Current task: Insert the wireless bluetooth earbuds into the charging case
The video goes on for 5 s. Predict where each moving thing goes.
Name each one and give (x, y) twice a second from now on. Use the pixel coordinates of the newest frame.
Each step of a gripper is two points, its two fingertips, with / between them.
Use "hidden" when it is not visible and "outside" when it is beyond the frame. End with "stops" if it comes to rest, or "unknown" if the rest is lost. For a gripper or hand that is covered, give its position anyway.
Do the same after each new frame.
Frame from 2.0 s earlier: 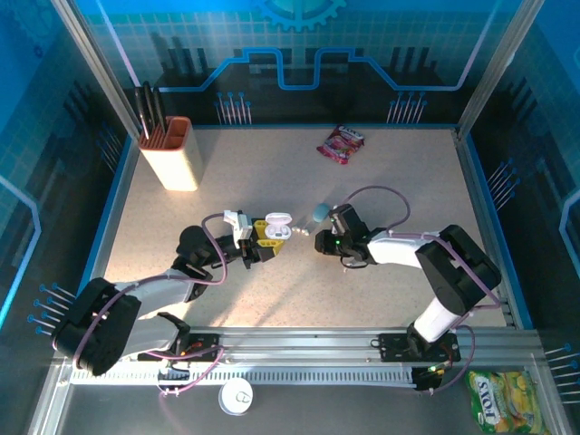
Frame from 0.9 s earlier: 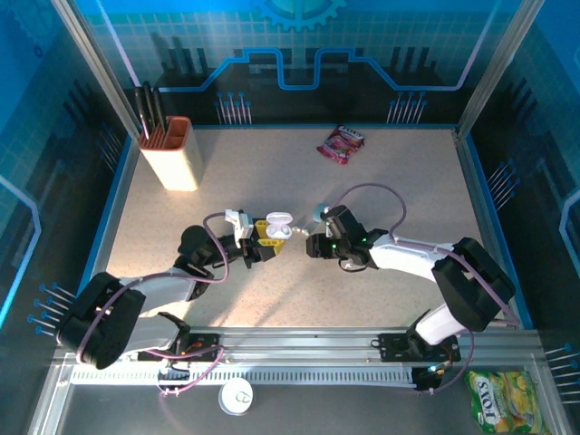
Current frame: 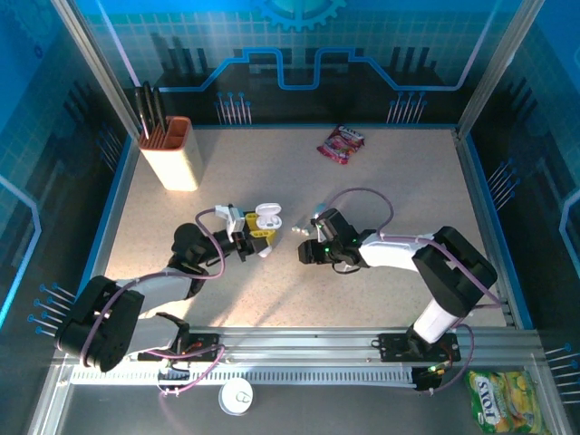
white oval charging case: (268, 217) (261, 211) (251, 206) (244, 201) (238, 198) (238, 198) (242, 199) (260, 207) (282, 212) (287, 214) (288, 212)
robot's left gripper: (270, 219)/(275, 229) (263, 214)/(268, 224) (253, 209)/(259, 217) (241, 202)/(248, 209) (241, 201)/(247, 208) (241, 201)/(247, 208) (242, 202)/(248, 209) (262, 212)/(269, 220) (286, 213)/(292, 223) (290, 215)/(296, 225) (292, 213)/(297, 223)
robot's right gripper: (302, 254)/(315, 253) (297, 264)/(312, 263) (301, 265)/(317, 260) (299, 259)/(307, 251) (303, 263)/(309, 255) (304, 263)/(308, 257) (307, 257)/(310, 254) (303, 221)/(307, 219) (292, 216)/(296, 214) (285, 215)/(289, 213) (283, 214)/(287, 213)

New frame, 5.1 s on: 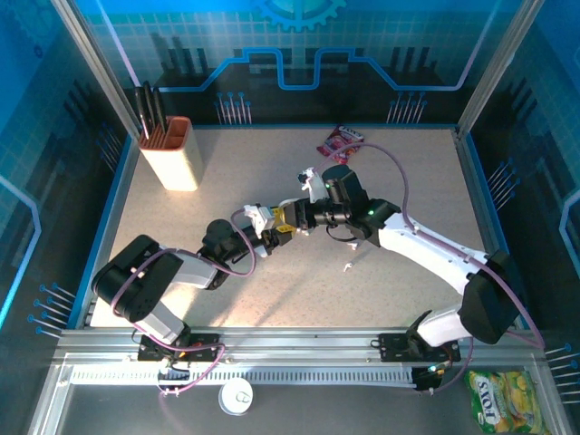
white oval charging case: (288, 212) (288, 211) (286, 217) (285, 218) (283, 215) (282, 211) (287, 211) (316, 213) (345, 209) (350, 211) hidden
robot's left gripper: (292, 213)/(297, 223) (291, 213)/(297, 222) (287, 218)/(293, 228) (285, 218)/(291, 228) (286, 213)/(292, 222) (287, 208)/(293, 218) (285, 204)/(295, 221) (275, 212)/(291, 239) (266, 223)/(285, 248) (261, 219)/(284, 237) (234, 224)/(262, 223)
robot's right gripper: (283, 214)/(288, 213) (284, 213)/(293, 211) (285, 204)/(290, 202) (278, 204)/(284, 202) (291, 205)/(303, 203) (283, 209)/(289, 213) (285, 208)/(289, 211) (321, 202)/(323, 205) (347, 200)/(351, 203) (355, 199)/(366, 208) (327, 209)/(346, 203)

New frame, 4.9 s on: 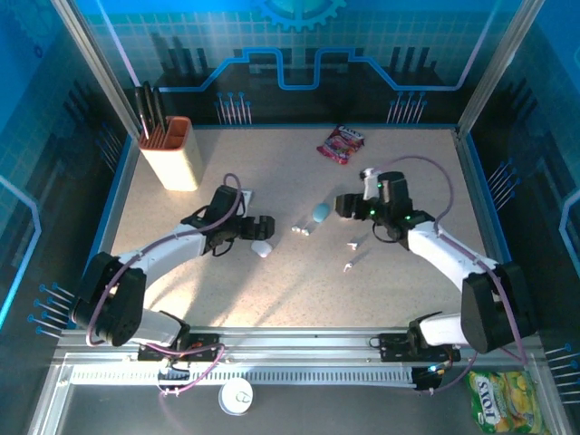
white rectangular charging case: (261, 247) (261, 247) (261, 247) (263, 247) (269, 244) (274, 238) (275, 237) (274, 229) (279, 229) (288, 232) (297, 233)
robot's left gripper: (242, 224)/(270, 226) (216, 229)/(242, 218) (213, 231)/(238, 218) (215, 231)/(239, 218) (224, 228)/(246, 216) (262, 244)/(273, 237) (269, 240)/(273, 238) (268, 236)/(271, 236) (278, 226)/(278, 229) (281, 228)/(282, 234) (283, 226)/(285, 250)
robot's right gripper: (339, 201)/(358, 199) (277, 245)/(293, 228) (256, 256)/(269, 238) (260, 255)/(267, 244) (273, 253)/(279, 241) (273, 247)/(278, 234) (272, 246)/(278, 233) (286, 235)/(295, 217) (293, 229)/(295, 218) (289, 228)/(290, 224) (301, 229)/(302, 225)

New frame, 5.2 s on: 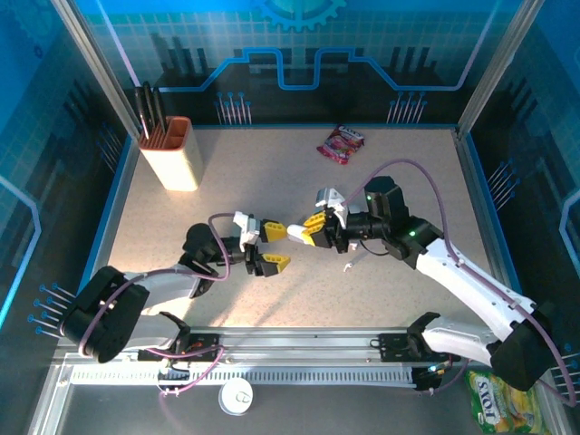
white rectangular charging case: (300, 234) (303, 246) stops
white stemmed earbud: (353, 246) (353, 246) (353, 246) (353, 246) (353, 246) (353, 246) (353, 246) (351, 244) (340, 238) (330, 232) (314, 234)
robot's left gripper: (290, 234)/(290, 258) (299, 244)/(298, 256) (300, 246)/(300, 251) (300, 243)/(300, 248) (300, 246)/(299, 251) stops
robot's right gripper: (304, 233)/(305, 228) (305, 243)/(306, 239) (305, 244)/(306, 239) (305, 240)/(313, 220) (312, 224)/(327, 203) (351, 222)/(368, 223) (354, 241)/(363, 246) (353, 242)/(359, 246) (355, 242)/(359, 244) (341, 224)/(346, 222) (318, 233)/(322, 228)

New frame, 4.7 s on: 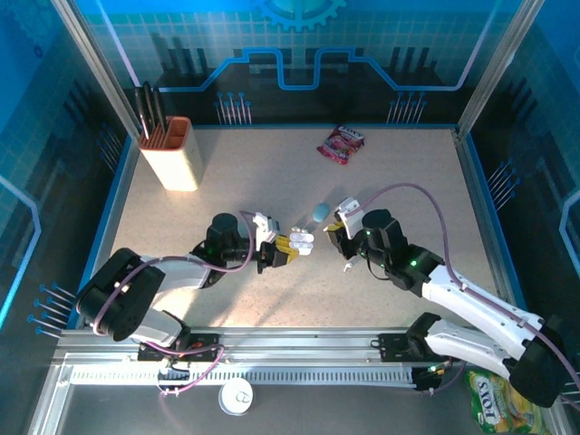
white stemmed earbud: (326, 229) (306, 237) (295, 241) hidden hidden (297, 239) stops
robot's right gripper: (331, 227)/(336, 224) (308, 237)/(312, 232) (300, 239)/(304, 234) (295, 245)/(299, 238) (311, 234)/(322, 221) (350, 231)/(364, 231) (348, 259)/(359, 261) (344, 260)/(353, 262) (337, 265)/(346, 266) (338, 267)/(349, 267) (348, 270)/(359, 269)

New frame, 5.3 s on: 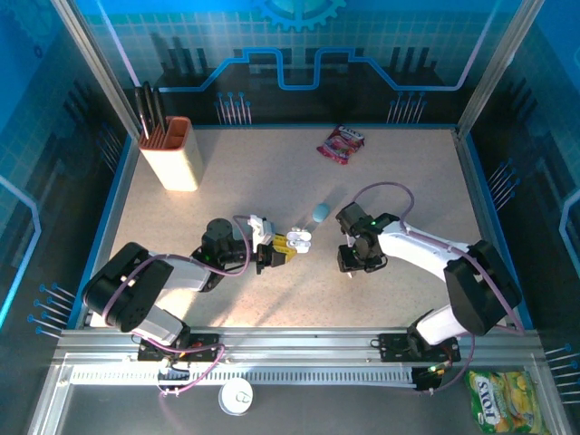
white rectangular charging case: (298, 242) (297, 242) (296, 242) (300, 236) (303, 229) (308, 229) (308, 227) (308, 225) (308, 223) stops
white stemmed earbud: (295, 240) (294, 240) (293, 240) (296, 235) (298, 231) (304, 232) (304, 230) (303, 228) (303, 225) stops
white stemmed earbud: (349, 272) (350, 272) (350, 273) hidden hidden hidden hidden (317, 219) stops
robot's left gripper: (294, 246)/(295, 250) (293, 246)/(294, 251) (293, 247)/(294, 251) (292, 235)/(293, 239) (297, 233)/(299, 237) (306, 235)/(308, 239) (306, 234)/(308, 237) (307, 230)/(309, 234) (307, 230)/(309, 233) (307, 226)/(309, 229) (307, 225)/(309, 228)
robot's right gripper: (346, 267)/(358, 265) (347, 266)/(356, 265) (348, 267)/(354, 266) (343, 247)/(349, 248) (331, 218)/(336, 218) (320, 208)/(325, 207) (317, 209)/(322, 209) (316, 209)/(321, 209) (317, 210)/(321, 209) (316, 211)/(322, 211) (312, 213)/(321, 212)

